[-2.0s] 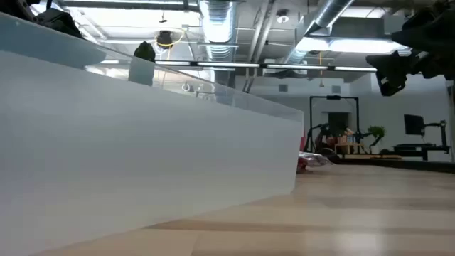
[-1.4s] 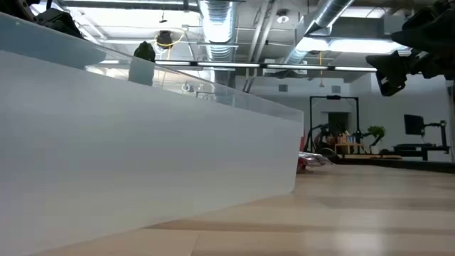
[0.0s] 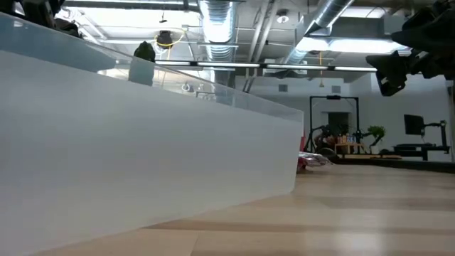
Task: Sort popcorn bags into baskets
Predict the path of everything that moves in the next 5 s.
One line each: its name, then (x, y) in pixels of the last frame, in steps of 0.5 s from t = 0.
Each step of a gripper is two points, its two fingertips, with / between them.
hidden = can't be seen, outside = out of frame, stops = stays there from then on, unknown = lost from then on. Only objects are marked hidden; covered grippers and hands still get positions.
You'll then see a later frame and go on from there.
robot's left gripper: (121, 63)/(121, 63) (124, 67)/(124, 67) (124, 70)/(124, 70) (123, 47)/(123, 45) (121, 8)/outside (97, 57)/(108, 45) (85, 113)/(104, 104) (94, 161)/(118, 142) (108, 162)/(127, 143) (113, 167)/(126, 155) (129, 153)/(129, 153)
robot's right gripper: (394, 41)/(369, 64) (395, 44)/(368, 55) (389, 40)/(366, 64) (360, 36)/(352, 63) (356, 36)/(352, 61) (339, 38)/(346, 57) (306, 58)/(317, 72) stops

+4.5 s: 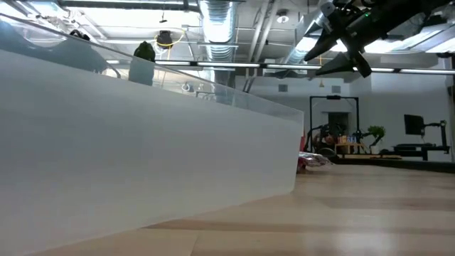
red popcorn bag: hidden hidden hidden (179, 81) (151, 49) (75, 50) (55, 81) (59, 114) (70, 180) (75, 210) (75, 210)
robot's left gripper: (113, 167)/(126, 155) (129, 153)/(129, 153) (161, 119)/(161, 119) (181, 69)/(181, 69) outside (87, 3)/(87, 3) (75, 23)/(75, 23) (78, 35)/(82, 1) (99, 42)/outside (105, 85)/(126, 65) (98, 140)/(119, 128)

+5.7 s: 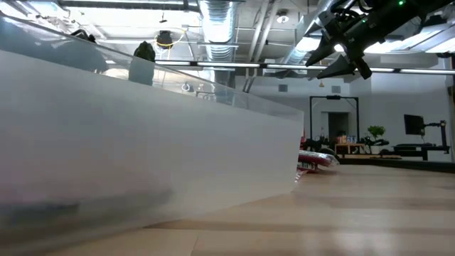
red popcorn bag: hidden hidden hidden (162, 82) (162, 48) (181, 59) (193, 94) (197, 134) (201, 174) (203, 191) (203, 191)
robot's left gripper: (103, 173)/(122, 157) (112, 173)/(113, 173) (143, 139)/(143, 139) (155, 92)/(155, 92) (171, 39)/(171, 38) (182, 61)/(181, 61) (193, 56)/(192, 56) (203, 67)/(203, 67) (217, 73)/(209, 70) (226, 74)/(218, 65) (177, 72)/(181, 63)

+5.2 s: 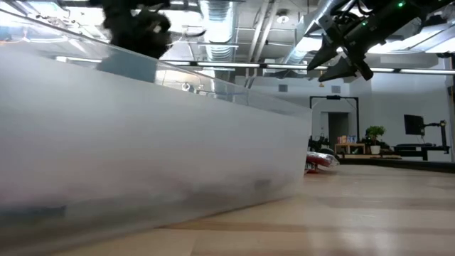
red popcorn bag: hidden hidden hidden hidden hidden hidden (179, 73) (116, 27) (100, 23) (91, 28) (66, 25)
red popcorn bag: (283, 174) (283, 174) (283, 174) (292, 173) (301, 173) stops
robot's left gripper: (151, 94)/(159, 86) (114, 140)/(132, 130) (112, 158)/(134, 148) (132, 182)/(150, 174) (153, 174)/(153, 174) (163, 125)/(163, 125) (175, 66)/(175, 66) (136, 15)/(136, 15) (130, 17)/(130, 17) (130, 17)/(130, 17) outside
robot's right gripper: (308, 70)/(319, 81) (298, 89)/(310, 99) (292, 95)/(304, 105) stops

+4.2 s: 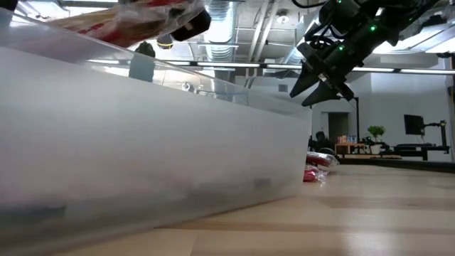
red popcorn bag: (107, 30) (81, 27) (55, 23) (30, 20) (57, 77) (83, 135) (100, 169) (100, 169) (100, 169) (97, 169) (91, 169)
robot's left gripper: (143, 14)/(143, 14) (131, 9)/(131, 9) outside outside outside (129, 7)/outside (229, 77)/(225, 75) (227, 112)/(227, 112) (221, 117)/(221, 117) (205, 136)/(205, 136) (192, 143)/(192, 143)

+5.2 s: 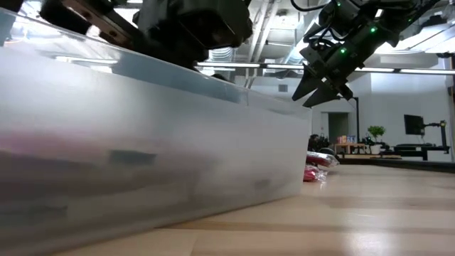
red popcorn bag: (89, 169) (80, 168) stops
robot's left gripper: (178, 139)/(178, 139) (153, 124)/(153, 124) (212, 73)/(212, 73) (204, 111)/(204, 111) (200, 142)/(200, 142) (204, 150)/(204, 150) (200, 147)/(200, 147) (199, 152)/(199, 152) (208, 141)/(208, 141) (193, 58)/(193, 58) (178, 58)/(178, 58)
robot's right gripper: (294, 99)/(305, 107) (294, 99)/(305, 107) (293, 98)/(304, 106) (291, 94)/(303, 102) (296, 97)/(309, 104) (297, 98)/(309, 105) (297, 98)/(309, 105) (297, 98)/(309, 105) (290, 93)/(299, 101) (242, 101)/(242, 102) (210, 123)/(210, 124)

